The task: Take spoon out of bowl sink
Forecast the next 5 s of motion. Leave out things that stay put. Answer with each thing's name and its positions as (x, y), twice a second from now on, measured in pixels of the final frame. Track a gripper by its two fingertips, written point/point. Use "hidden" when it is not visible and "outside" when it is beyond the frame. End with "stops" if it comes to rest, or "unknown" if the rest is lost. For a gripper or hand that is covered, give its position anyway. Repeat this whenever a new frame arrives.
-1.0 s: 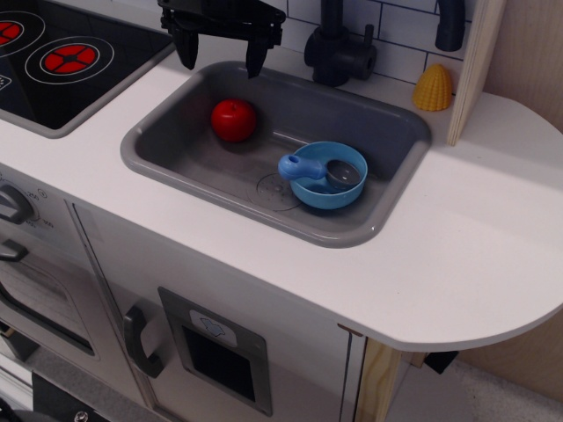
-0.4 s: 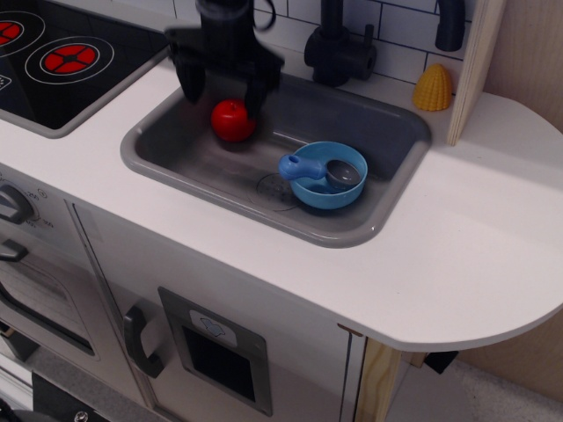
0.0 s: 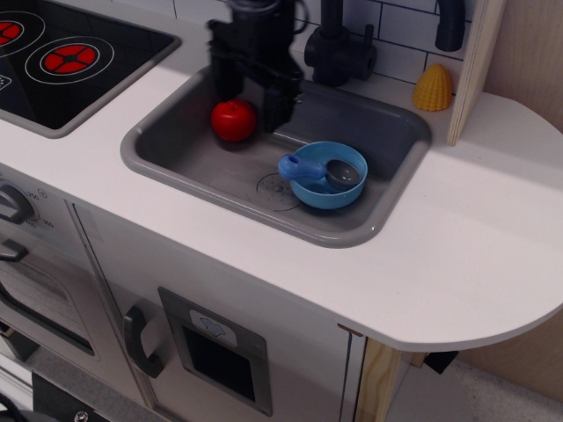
blue-handled gray spoon: (318, 171) (318, 171) (318, 171) (318, 171) (319, 167) (323, 164) (290, 132) (241, 117) (245, 145) (254, 161) (260, 171)
black robot gripper: (226, 99)/(272, 130) (250, 124)/(288, 159) (266, 146)/(299, 186) (274, 150)/(303, 183) (283, 155)/(302, 174) (288, 153)/(306, 171) (253, 126)/(275, 142) (204, 121)/(232, 132) (209, 153)/(237, 164) (219, 167)/(247, 179) (225, 175)/(253, 187)

